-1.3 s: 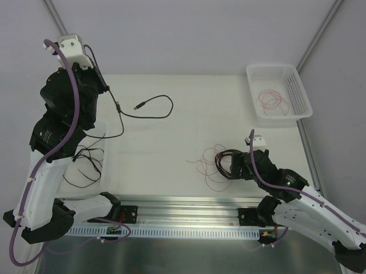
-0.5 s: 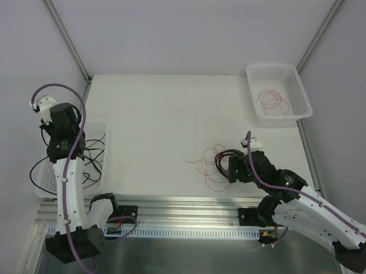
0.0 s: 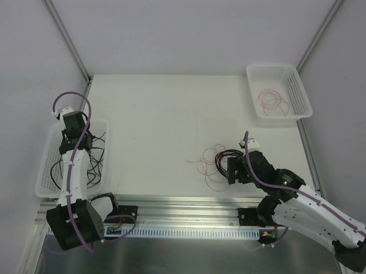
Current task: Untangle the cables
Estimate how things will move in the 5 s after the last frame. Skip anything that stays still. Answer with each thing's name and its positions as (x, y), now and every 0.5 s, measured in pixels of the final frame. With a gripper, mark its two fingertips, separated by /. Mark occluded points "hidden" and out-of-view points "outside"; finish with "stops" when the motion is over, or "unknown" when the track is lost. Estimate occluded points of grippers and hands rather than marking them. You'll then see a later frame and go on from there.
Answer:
coiled black cable: (232, 164) (232, 164) (232, 164) (232, 164) (232, 164) (232, 164) (232, 164) (232, 164) (232, 164) (216, 164) (193, 163)
long thin red wire: (216, 168) (216, 168) (216, 168) (216, 167) (213, 161) (218, 150) (228, 140) (223, 138) (214, 138) (207, 137) (199, 137)
short thin red wire: (210, 163) (210, 163) (210, 163) (210, 163) (210, 163) (210, 163) (210, 163) (210, 163) (210, 163) (200, 158) (187, 152)
robot's left gripper: (83, 138)/(83, 138) (83, 148)/(97, 139) (82, 136)/(102, 126) (138, 132)/(155, 135) (139, 136)/(156, 139) (138, 136)/(156, 138) (139, 136)/(156, 139) (140, 138)/(156, 140) (142, 139)/(159, 141) (147, 145)/(162, 145) (153, 165)/(169, 162)
robot's right gripper: (227, 173)/(245, 170) (227, 174)/(245, 170) (217, 173)/(233, 168) (201, 171)/(208, 168) (191, 157)/(191, 157) (209, 83)/(209, 83) (247, 71)/(247, 71) (227, 116)/(239, 114) (233, 164)/(248, 164) (199, 176)/(213, 177) (184, 162)/(198, 160)

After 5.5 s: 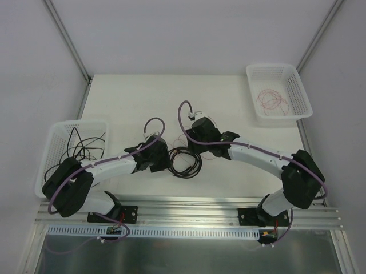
coiled black cable: (185, 163) (185, 164) (185, 165) (181, 164) (174, 161) (166, 158) (163, 157) stops
long thin red wire: (200, 141) (203, 142) (204, 143) (208, 141) (216, 138) (224, 135) (249, 129) (265, 117) (251, 126) (237, 146) (233, 149)
short thin red wire: (182, 150) (183, 151) (183, 151) (179, 151) (169, 151) (159, 151) (153, 152) (150, 153) stops
robot's left gripper: (164, 168)/(172, 165) (170, 166)/(171, 165) (170, 166)/(171, 166) (169, 166)/(170, 166) (165, 163)/(165, 163) (149, 164)/(150, 163) (140, 160)/(141, 160) (138, 164)/(139, 164) (138, 164)/(140, 163) (143, 149)/(155, 146) (145, 136)/(158, 138)
robot's right gripper: (189, 148)/(196, 146) (181, 147)/(189, 144) (185, 150)/(192, 146) (191, 149)/(191, 149) (203, 143)/(203, 143) (233, 137)/(233, 137) (290, 94)/(290, 94) (307, 65)/(307, 65) (284, 71)/(284, 71) (250, 148)/(250, 148) (241, 149)/(256, 157)

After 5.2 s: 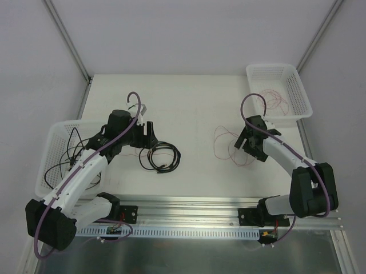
long thin red wire: (233, 148) (231, 146) (229, 144) (229, 144) (229, 144) (229, 144) (230, 146) (231, 141) (248, 100) (257, 103) (266, 106)
robot's left gripper: (144, 138)/(157, 141) (143, 143)/(156, 145) (143, 143)/(156, 146) (143, 143)/(156, 146) (143, 144)/(156, 147) (143, 145)/(156, 148) (143, 145)/(156, 148) stops
robot's right gripper: (240, 148)/(257, 157) (239, 149)/(254, 160) (238, 145)/(253, 157) (242, 144)/(258, 156) (233, 144)/(250, 153) (234, 148)/(249, 157) (240, 152)/(240, 152) (242, 144)/(242, 144) (267, 86)/(267, 86) (303, 49)/(303, 49) (289, 88)/(296, 92)

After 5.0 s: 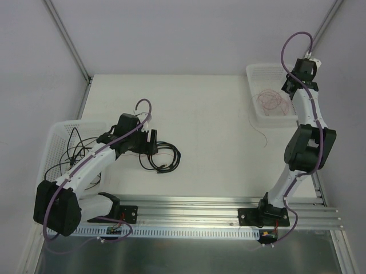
coiled black cable: (162, 157) (162, 157) (162, 157) (162, 157) (162, 157) (162, 157) (162, 157) (162, 157) (162, 157) (162, 157) (172, 159)
long thin red wire: (266, 106) (268, 108) (269, 109) (270, 109) (269, 109) (269, 103) (271, 101) stops
short thin red wire: (149, 154) (149, 154) (149, 154) (149, 154) (149, 154) (149, 154) (149, 154) (149, 154) (149, 154) (149, 154) (154, 158)
robot's left gripper: (144, 148)/(157, 150) (145, 148)/(158, 151) (145, 147)/(158, 150) (145, 147)/(158, 150) (145, 147)/(158, 150) (145, 147)/(158, 150) (145, 148)/(159, 151) (145, 148)/(159, 151) (141, 146)/(155, 149) (131, 143)/(146, 144) (132, 144)/(147, 145)
robot's right gripper: (289, 88)/(296, 92) (276, 93)/(290, 99) (249, 118)/(260, 118) (251, 122)/(257, 121) (253, 120)/(253, 120) (262, 81)/(262, 81) (281, 74)/(285, 74) (247, 91)/(264, 93) (186, 141)/(200, 140) (171, 154)/(179, 152) (187, 155)/(187, 155)

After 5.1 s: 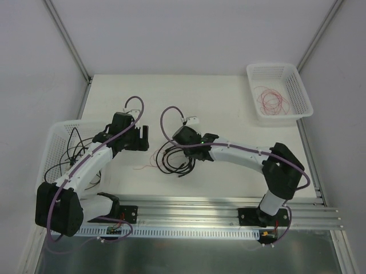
coiled black cable: (176, 159) (189, 157) (199, 157) (203, 159) (204, 160) stops
short thin red wire: (157, 160) (175, 160) (188, 160) (192, 162) (193, 163) (193, 163) (194, 162) stops
robot's left gripper: (133, 144)/(148, 146) (138, 147)/(152, 148) (156, 151)/(169, 155) (174, 163)/(186, 165) (183, 157)/(193, 157) (182, 152)/(189, 157) (188, 158)/(191, 164) (194, 160)/(194, 160) (193, 140)/(193, 141) (189, 147)/(193, 161) (191, 152)/(192, 163)
robot's right gripper: (191, 150)/(191, 150) (212, 130)/(212, 130) (224, 132)/(224, 132) (231, 153)/(233, 153) (228, 156)/(244, 158) (225, 155)/(240, 157) (224, 153)/(239, 155) (223, 155)/(237, 156) (221, 157)/(235, 159) stops

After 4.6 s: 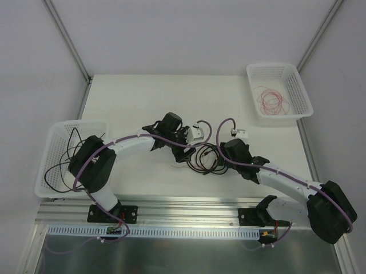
short thin red wire: (196, 160) (196, 160) (195, 160) (192, 158) (191, 129) (175, 117) (174, 137) (177, 142) (178, 143) (208, 129) (242, 113)
robot's left gripper: (188, 147)/(191, 160) (192, 153)/(192, 163) (194, 154)/(194, 160) (193, 157)/(193, 158) (187, 118)/(187, 119) (168, 93)/(168, 94) (169, 117)/(170, 118) (174, 132)/(175, 132) (176, 132)/(176, 132) (166, 130)/(180, 129) (146, 121)/(167, 121)
robot's right gripper: (219, 158)/(233, 159) (219, 158)/(232, 159) (218, 158)/(232, 159) (218, 158)/(232, 159) (219, 155)/(233, 157) (217, 158)/(231, 159) (205, 160)/(217, 157) (181, 160)/(190, 154) (172, 157)/(177, 153) (184, 153)/(184, 153) (222, 114)/(222, 114)

